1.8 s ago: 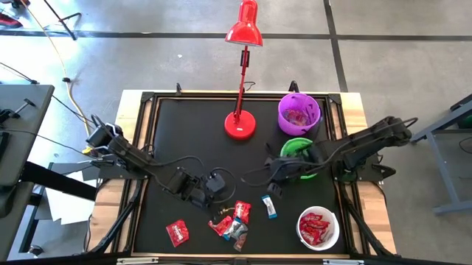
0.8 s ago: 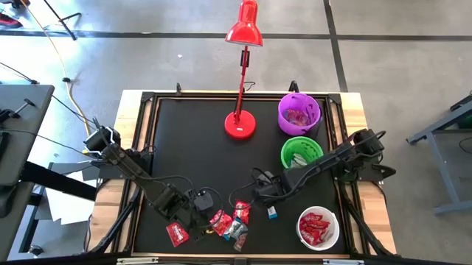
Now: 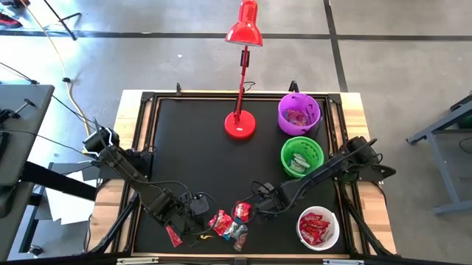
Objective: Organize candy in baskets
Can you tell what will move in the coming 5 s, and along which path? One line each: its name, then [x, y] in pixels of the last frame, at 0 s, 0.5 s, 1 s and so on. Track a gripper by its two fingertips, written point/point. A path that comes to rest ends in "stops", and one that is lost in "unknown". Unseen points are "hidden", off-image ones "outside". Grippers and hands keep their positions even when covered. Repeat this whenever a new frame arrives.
left gripper: [191, 233]/[204, 222] [191, 233]/[204, 222] [191, 232]/[204, 221] [191, 231]/[200, 223] [191, 230]/[196, 225] [193, 228]/[196, 225] [200, 214]/[203, 211] [209, 176]/[211, 173] [214, 149]/[215, 145] [212, 121]/[212, 117] [206, 105]/[206, 101]
right gripper: [270, 212]/[261, 202] [270, 211]/[262, 204] [268, 209]/[264, 205] [264, 208]/[261, 204] [260, 206]/[258, 202] [260, 198]/[258, 194] [258, 179]/[257, 175] [267, 135]/[266, 131] [274, 111]/[275, 107] [278, 101]/[278, 97] [275, 111]/[275, 107]

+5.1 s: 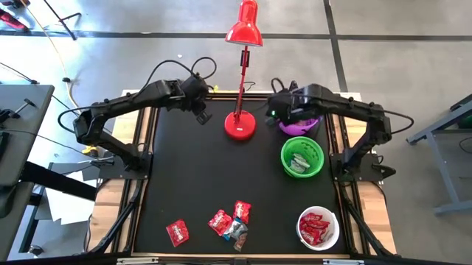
blue and white candy bar: hidden hidden [304, 150] hidden hidden hidden hidden [299, 160] stops
left gripper: [205, 102]/[205, 99] [202, 113]/[202, 110] [199, 123]/[199, 120] [198, 139]/[199, 135] [196, 168]/[199, 163] [191, 195]/[197, 190] [178, 217]/[188, 210] [169, 230]/[182, 222] stops
right gripper: [274, 113]/[274, 110] [288, 136]/[287, 132] [303, 157]/[300, 153] [302, 162]/[297, 154] [296, 170]/[290, 159] [287, 181]/[281, 167] [271, 201]/[265, 188] [256, 216]/[248, 203] [246, 219]/[238, 206] [242, 218]/[235, 205] [240, 216]/[234, 205]

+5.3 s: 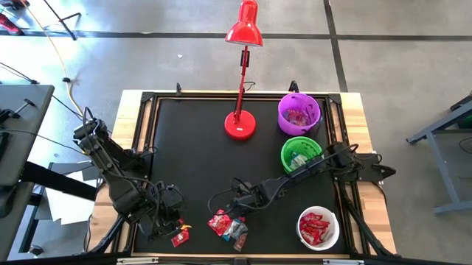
red candy packet: [240, 211] [240, 211] [236, 206] [244, 211] [273, 216] [311, 219] [313, 218] [313, 222] stops
left gripper: [167, 230]/[181, 222] [167, 230]/[181, 222] [167, 230]/[181, 222] [168, 230]/[182, 220] [175, 222]/[188, 212] [185, 212]/[197, 200] [190, 207]/[201, 195] [184, 219]/[196, 208] [165, 235]/[180, 227] [162, 241]/[178, 233] [166, 240]/[181, 231]
right gripper: [240, 215]/[235, 205] [240, 212]/[237, 208] [238, 208]/[236, 205] [246, 212]/[244, 209] [276, 216]/[274, 213] [315, 219]/[312, 216] [319, 220]/[311, 213] [316, 222]/[306, 212] [282, 225]/[272, 213] [267, 227]/[258, 214] [267, 228]/[258, 214]

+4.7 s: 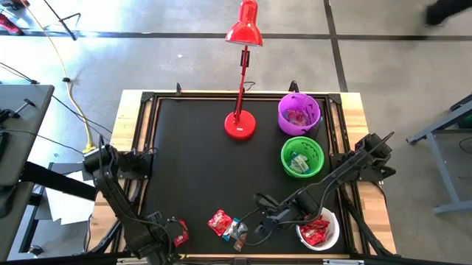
red candy packet: [177, 233] hidden hidden hidden hidden hidden hidden hidden [233, 202] [240, 206] [242, 209]
left gripper: [164, 241]/[180, 233] [167, 239]/[182, 230] [170, 237]/[184, 227] [172, 236]/[183, 225] [174, 233]/[182, 226] [177, 230]/[182, 227] [184, 224]/[187, 221] [203, 211]/[205, 208] [229, 206]/[230, 203] [238, 211]/[239, 208] [240, 213]/[240, 211]
right gripper: [267, 227]/[258, 214] [267, 228]/[258, 215] [266, 228]/[257, 215] [266, 228]/[257, 215] [266, 228]/[257, 215] [266, 228]/[257, 215] [265, 226]/[256, 212] [263, 219]/[256, 204] [260, 210]/[257, 194] [253, 205]/[254, 195] [251, 204]/[259, 192]

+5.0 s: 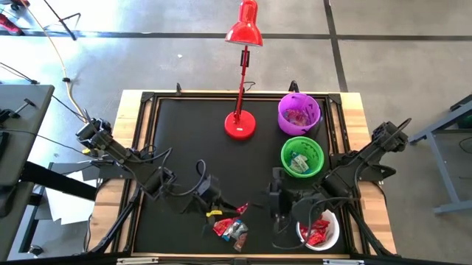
red candy packet: [242, 209] [242, 211] [242, 213] [242, 214] [241, 217] [257, 223] [291, 224] [308, 223] hidden [316, 230] [316, 230]
left gripper: [240, 213]/[240, 211] [239, 214]/[240, 211] [239, 215]/[240, 212] [239, 216]/[240, 212] [232, 221]/[235, 215] [222, 225]/[227, 217] [216, 225]/[223, 216] [211, 224]/[221, 214] [210, 231]/[219, 215] [216, 233]/[223, 216] [219, 233]/[227, 215]
right gripper: [251, 204]/[259, 192] [249, 207]/[255, 199] [247, 211]/[251, 206] [246, 213]/[247, 211] [246, 214]/[246, 211] [258, 219]/[258, 216] [290, 221]/[288, 217] [309, 221]/[303, 215] [300, 220]/[293, 209] [288, 209]/[282, 196] [286, 206]/[279, 192]

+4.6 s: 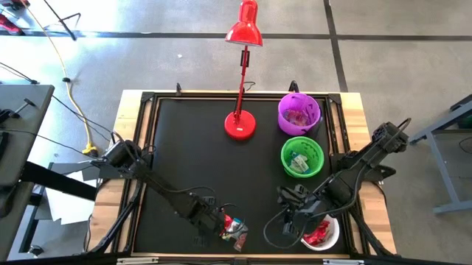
red candy packet: [223, 223] [224, 223] [226, 224] [228, 224] [231, 221] [233, 218] [234, 215] [234, 214] [234, 213] stops
blue and white candy bar: [232, 229] [234, 228] [236, 227] [238, 226] [240, 219] [242, 214] [242, 212] [242, 212] [242, 212] stops
grey wrapped candy: [240, 231] [241, 231] [243, 231] [244, 231] [249, 232] stops
left gripper: [217, 233]/[224, 216] [220, 233]/[227, 215] [223, 232]/[230, 215] [226, 232]/[233, 214] [228, 228]/[234, 212] [229, 225]/[235, 209] [229, 223]/[235, 207] [230, 223]/[235, 206] [231, 222]/[236, 205] [232, 220]/[237, 205] [232, 217]/[236, 207]

